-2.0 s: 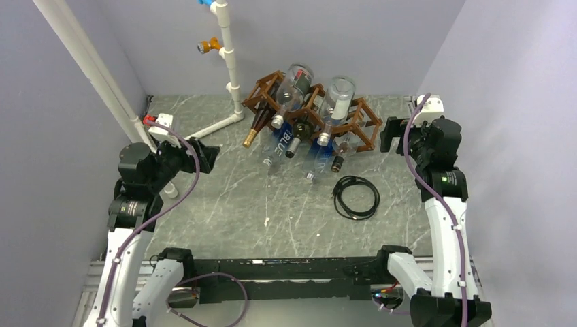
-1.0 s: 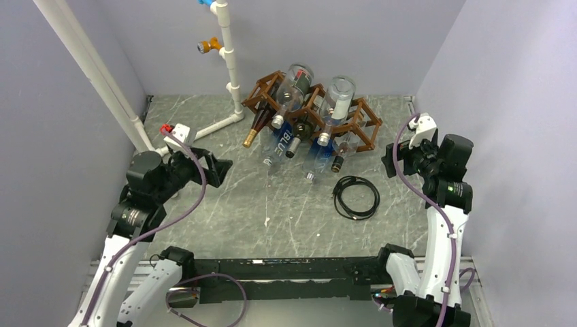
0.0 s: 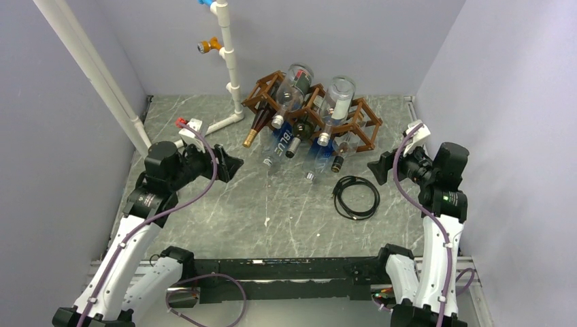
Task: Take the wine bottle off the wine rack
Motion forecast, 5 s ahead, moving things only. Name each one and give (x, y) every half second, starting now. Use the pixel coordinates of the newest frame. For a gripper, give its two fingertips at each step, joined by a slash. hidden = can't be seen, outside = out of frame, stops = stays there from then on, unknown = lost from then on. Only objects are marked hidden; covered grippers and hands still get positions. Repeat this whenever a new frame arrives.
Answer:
robot's left gripper: (220, 152)/(242, 160) (224, 152)/(246, 159) (227, 150)/(248, 157) (241, 126)/(262, 129) (264, 112)/(283, 114) (273, 114)/(288, 115) (278, 116)/(291, 117) (282, 115)/(294, 116) stops
robot's right gripper: (369, 163)/(393, 150) (366, 165)/(390, 152) (366, 165)/(389, 153) (367, 165)/(389, 153) (365, 168)/(386, 156) stops

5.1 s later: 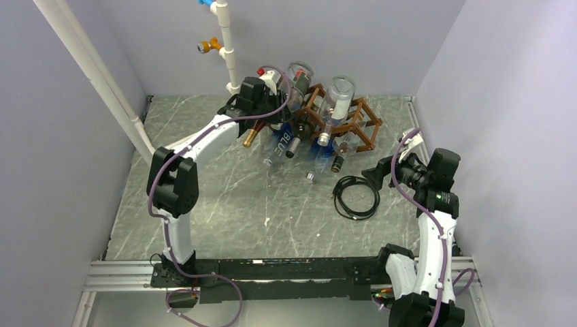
clear bottle with dark label: (292, 91) (290, 91) (288, 91) (287, 91) (285, 90) (280, 88) (274, 88) (266, 102) (258, 133) (253, 159) (255, 173)
robot's left gripper: (285, 115)/(292, 116) (282, 116)/(289, 117) (281, 117)/(288, 118) (281, 117)/(288, 117) (279, 115)/(286, 115) (275, 114)/(283, 114) (271, 112)/(279, 112) (264, 132)/(271, 132) (251, 165)/(257, 166) (245, 191)/(251, 192) (246, 202)/(251, 202)
robot's right gripper: (363, 171)/(384, 159) (363, 171)/(384, 159) (363, 171)/(384, 159) (363, 171)/(384, 159) (362, 171)/(383, 159) (362, 171)/(383, 159) (362, 171)/(383, 159) (361, 172)/(383, 160) (361, 173)/(381, 160) (358, 178)/(376, 162) (354, 189)/(369, 166)

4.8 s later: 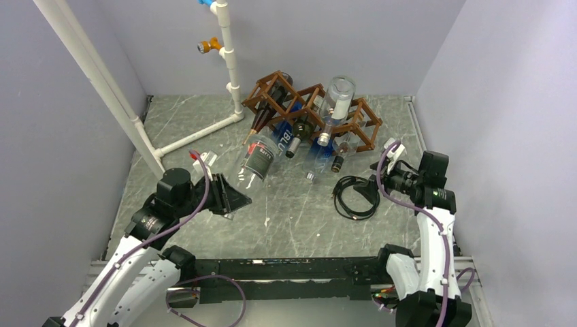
clear bottle with dark label: (253, 168) (259, 184) (264, 201) (270, 210) (273, 216) (280, 214) stops
robot's left gripper: (245, 199)/(250, 199) (248, 212)/(253, 211) (253, 227)/(259, 225) (258, 234)/(264, 232) (261, 238)/(268, 236) (270, 234)/(277, 230) (274, 233)/(281, 230) (275, 233)/(283, 229) (278, 231)/(290, 223) (278, 226)/(293, 216) (279, 214)/(293, 205)
robot's right gripper: (354, 186)/(370, 166) (354, 196)/(364, 169) (340, 207)/(342, 177) (332, 207)/(330, 176) (325, 210)/(318, 179) (303, 218)/(292, 189) (296, 224)/(287, 199) (296, 224)/(286, 200) (294, 222)/(285, 198) (294, 220)/(285, 195) (298, 223)/(289, 199)

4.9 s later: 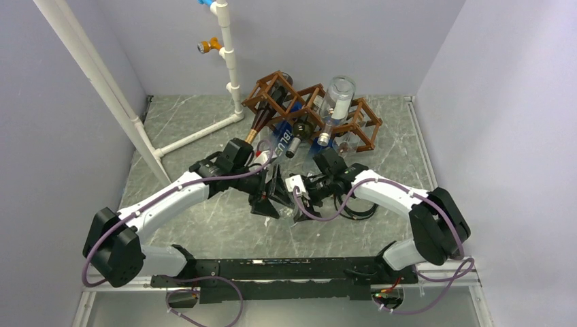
clear bottle with dark label: (285, 213) (283, 216) (283, 216) (283, 216) (283, 216) (284, 215) (291, 218) (322, 198) (351, 186) (380, 171) (394, 152)
robot's left gripper: (279, 216)/(293, 206) (274, 207)/(288, 200) (244, 187)/(261, 198) (224, 185)/(245, 201) (223, 184)/(244, 200) (223, 184)/(244, 200) (223, 184)/(244, 199) stops
robot's right gripper: (297, 221)/(288, 197) (303, 225)/(295, 200) (307, 212)/(298, 186) (293, 200)/(282, 174) (283, 213)/(271, 193) (281, 208)/(275, 198) (288, 209)/(282, 200) (323, 193)/(319, 182) (353, 176)/(354, 166) (382, 159)/(387, 152) (399, 130)/(407, 126)

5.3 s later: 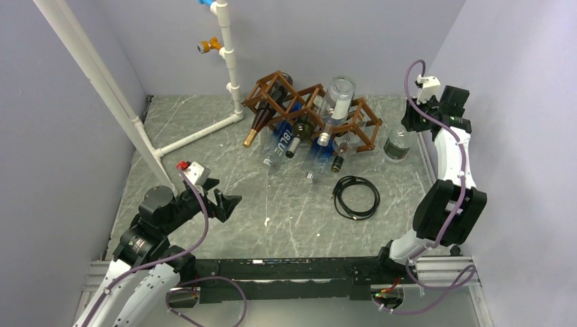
clear bottle with dark label: (399, 139) (394, 126) (389, 114) (387, 108) stops
robot's left gripper: (219, 181)/(241, 196) (220, 179)/(241, 193) (221, 178)/(241, 193) (221, 178)/(241, 193) (222, 179)/(242, 193) (229, 178)/(246, 193) (240, 176)/(254, 186) (250, 171)/(264, 174) (249, 159)/(267, 161) (250, 150)/(271, 153) (251, 137)/(276, 138)
robot's right gripper: (402, 121)/(412, 119) (396, 108)/(405, 108) (393, 91)/(402, 92) (389, 88)/(400, 89) (386, 80)/(412, 80) (383, 108)/(410, 101) (370, 138)/(394, 125) (366, 145)/(386, 130) stops

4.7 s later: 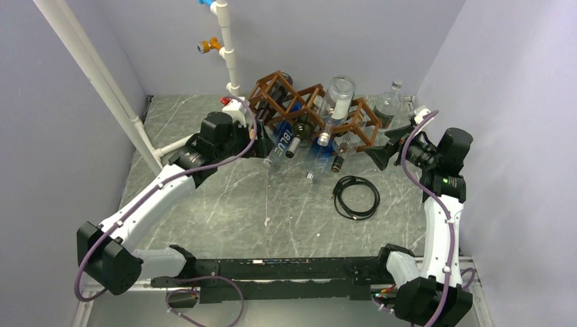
robot's left gripper: (250, 143)/(274, 145) (259, 129)/(284, 132) (293, 132)/(312, 135) (314, 127)/(331, 128) (322, 131)/(337, 131) (325, 132)/(338, 132) (330, 134)/(339, 134) (328, 134)/(339, 135) (330, 136)/(337, 137) (324, 134)/(332, 135) (322, 134)/(329, 136)

